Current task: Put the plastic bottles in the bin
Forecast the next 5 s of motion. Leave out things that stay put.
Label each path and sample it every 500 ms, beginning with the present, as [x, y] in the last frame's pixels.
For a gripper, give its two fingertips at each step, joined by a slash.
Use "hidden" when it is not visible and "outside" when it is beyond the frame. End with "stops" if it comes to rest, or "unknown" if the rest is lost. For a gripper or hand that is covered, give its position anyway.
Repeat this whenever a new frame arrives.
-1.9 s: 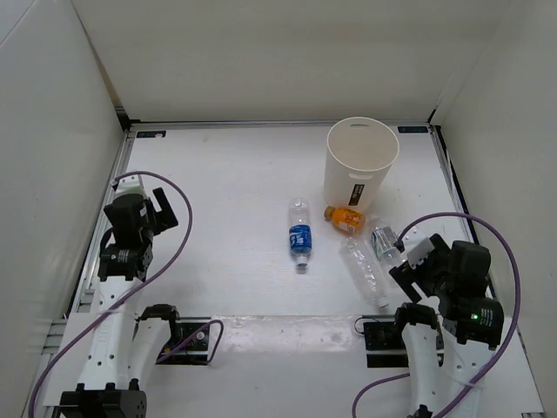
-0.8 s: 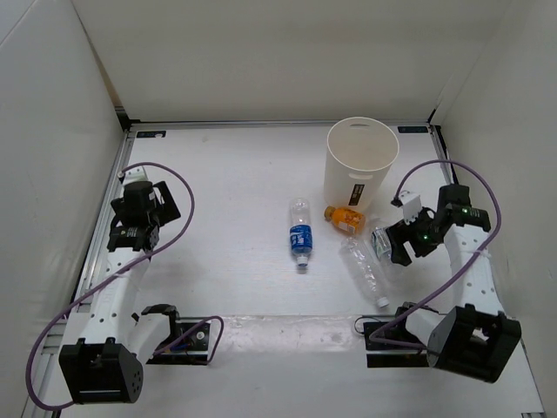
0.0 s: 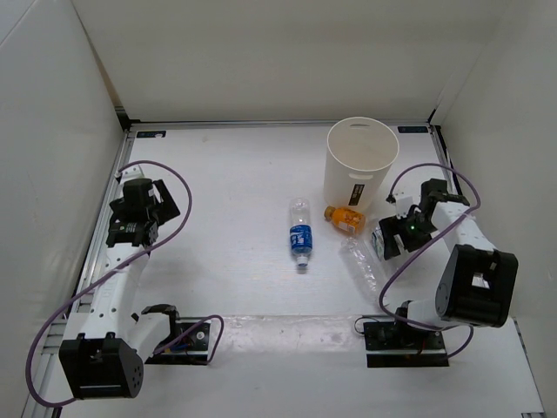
clear bottle with white-green label: [386, 246] [387, 246] [399, 241] [430, 173] [407, 114] [373, 108] [357, 123] [364, 155] [363, 174] [362, 171] [359, 175]
robot's left gripper: [139, 219]/[168, 207] [139, 222]/[167, 208] [136, 222]/[164, 207] [137, 225]/[165, 210] [140, 223]/[166, 207] [140, 217]/[166, 200] [144, 217]/[170, 201] [146, 218]/[173, 202] [150, 221]/[176, 205] [155, 227]/[180, 210] [156, 227]/[180, 210]
robot's right gripper: [386, 257]/[408, 250] [390, 257]/[406, 253] [399, 255]/[415, 253] [424, 191]/[443, 191] [413, 121]/[433, 120] [365, 129]/[381, 123] [356, 150]/[371, 143] [362, 134]/[384, 118] [381, 177]/[402, 147] [379, 257]/[386, 230] [370, 275]/[378, 257]

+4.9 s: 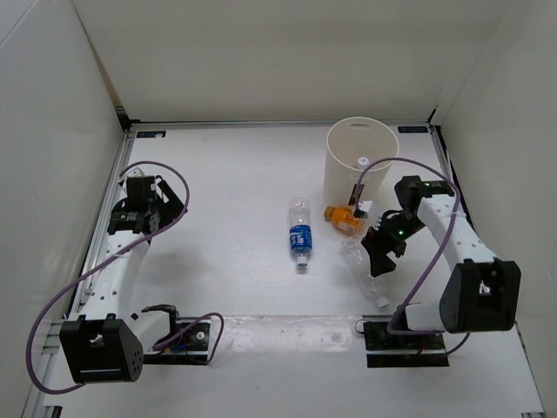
clear bottle with white-green label: [359, 175] [359, 174] [359, 173] [359, 172] [359, 172] [359, 172] [359, 172] [359, 172] [360, 166] [359, 157] [358, 154]
clear unlabelled bottle: [364, 271] [364, 271] [364, 271] [362, 272] [359, 270] [355, 248] [348, 165] [350, 102] [359, 106] hidden hidden
robot's left gripper: [155, 226]/[180, 210] [156, 226]/[181, 209] [156, 235]/[181, 217] [155, 239]/[179, 222] [155, 240]/[180, 222] [155, 238]/[180, 221] [157, 236]/[182, 218] [170, 220]/[193, 205] [206, 210]/[225, 197] [254, 188]/[275, 180] [275, 214]/[297, 208]
robot's right gripper: [372, 275]/[379, 256] [369, 280]/[380, 262] [363, 277]/[375, 259] [363, 284]/[372, 267] [365, 284]/[371, 271] [359, 264]/[365, 247] [342, 150]/[355, 131] [346, 121]/[363, 110] [346, 125]/[372, 114] [372, 136]/[402, 123] [390, 154]/[422, 144]

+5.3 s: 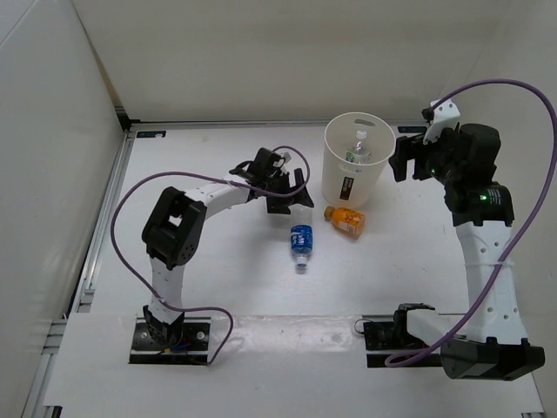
clear bottle with blue label: [301, 233] [306, 233] [302, 233] [294, 192] [313, 120] [285, 169] [276, 155] [263, 139] [256, 126] [254, 118] [254, 118]
robot's left gripper: [291, 212]/[312, 206] [302, 219]/[316, 213] [298, 220]/[311, 215] [277, 172]/[290, 167] [287, 75]/[292, 74] [320, 72]/[320, 72] [270, 96]/[297, 94] [261, 104]/[285, 99] [238, 113]/[261, 117] [219, 114]/[240, 118] [213, 135]/[235, 130]
robot's right gripper: [391, 158]/[423, 149] [395, 163]/[428, 152] [393, 168]/[425, 159] [390, 172]/[422, 166] [394, 173]/[426, 170] [396, 174]/[428, 172] [395, 174]/[427, 171] [392, 177]/[424, 172] [421, 160]/[448, 166] [424, 141]/[451, 146] [406, 138]/[434, 139]

